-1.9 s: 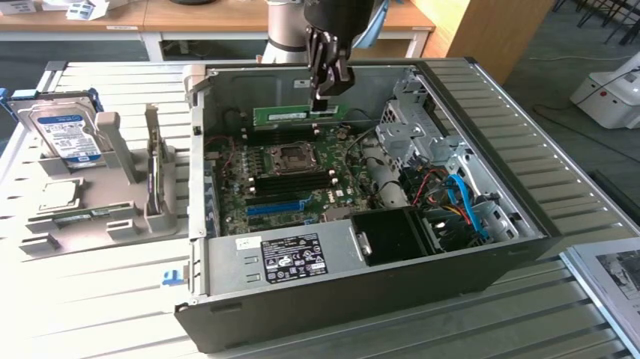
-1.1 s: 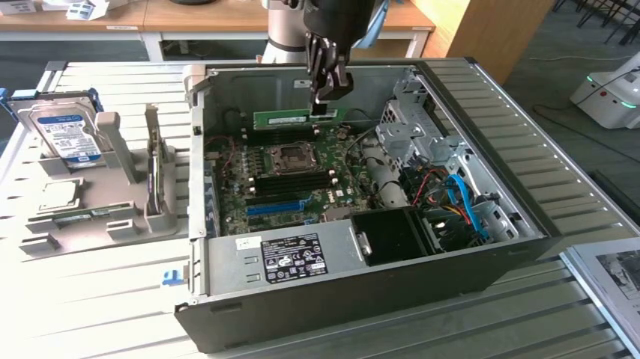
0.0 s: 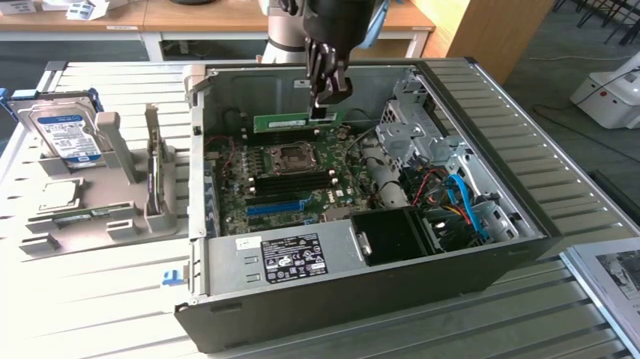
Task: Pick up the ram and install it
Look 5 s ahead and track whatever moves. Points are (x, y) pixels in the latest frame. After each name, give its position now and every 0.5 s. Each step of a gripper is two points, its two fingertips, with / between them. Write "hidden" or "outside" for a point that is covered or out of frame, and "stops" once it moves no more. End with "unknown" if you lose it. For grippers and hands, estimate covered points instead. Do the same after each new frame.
green RAM stick: (298, 122) (298, 123) (298, 125) (298, 127) (298, 128) (298, 130) (298, 132) (298, 133) (297, 135) stops
black robot gripper: (318, 119)/(318, 115) (318, 120)/(318, 116) (318, 122)/(318, 118) (317, 124)/(317, 120) (317, 125)/(317, 121) (317, 127)/(317, 123) (317, 129)/(317, 125) (317, 131)/(317, 127) stops

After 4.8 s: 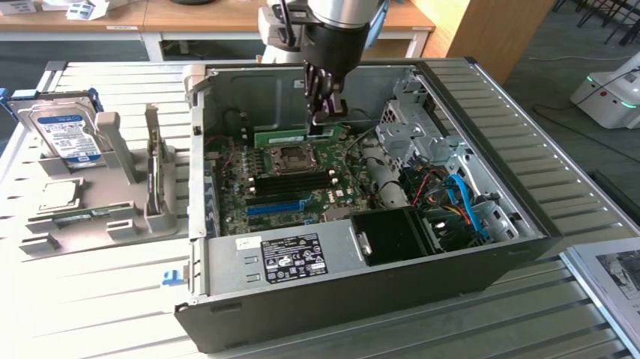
green RAM stick: (297, 138) (297, 139) (297, 141) (297, 142) (297, 144) (297, 146) (296, 148) (296, 150) (296, 152) stops
black robot gripper: (316, 135)/(316, 131) (316, 136)/(316, 132) (316, 138)/(316, 134) (315, 139)/(315, 135) (315, 141)/(315, 137) (315, 143)/(315, 139) (314, 145)/(314, 141) (314, 147)/(314, 143) (314, 149)/(314, 145) stops

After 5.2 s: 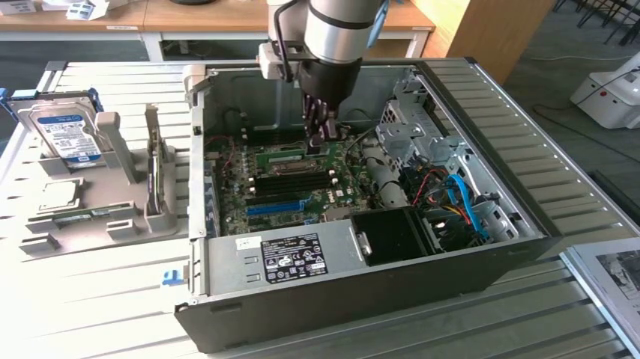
black robot gripper: (313, 155)/(313, 151) (312, 157)/(312, 153) (312, 160)/(312, 156) (312, 163)/(312, 159) stops

